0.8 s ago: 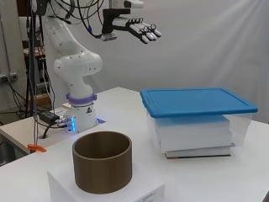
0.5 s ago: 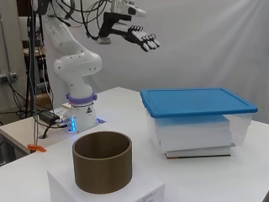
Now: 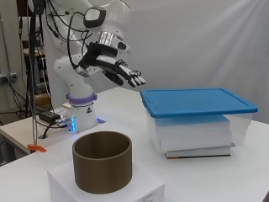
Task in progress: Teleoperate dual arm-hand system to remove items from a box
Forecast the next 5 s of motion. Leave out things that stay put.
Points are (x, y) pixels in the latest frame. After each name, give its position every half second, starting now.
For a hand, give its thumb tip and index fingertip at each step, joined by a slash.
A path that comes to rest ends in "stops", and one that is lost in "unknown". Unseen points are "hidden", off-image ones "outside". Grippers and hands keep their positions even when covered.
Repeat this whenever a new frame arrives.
red Choco Pie packet: hidden hidden hidden hidden hidden (184, 109) (184, 109) (184, 109) (168, 107) (178, 86) (130, 92)
five-fingered robot hand: (121, 84)/(145, 82) (136, 99)/(166, 95) (145, 109)/(164, 101) (164, 91)/(179, 83) (185, 66)/(198, 60) (193, 61)/(205, 57) (181, 85)/(193, 85) (182, 100)/(196, 101) (175, 107)/(184, 108) (176, 77)/(184, 74) (127, 77)/(133, 74)

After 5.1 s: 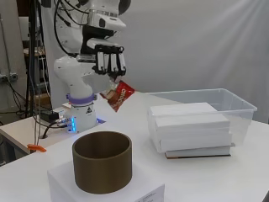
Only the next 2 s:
red Choco Pie packet: (117, 95) (74, 109) hidden hidden hidden
five-fingered robot hand: (114, 79)/(120, 76) (70, 89)/(76, 88) (103, 89)/(95, 97) (139, 61)/(139, 65) (162, 34)/(175, 29)

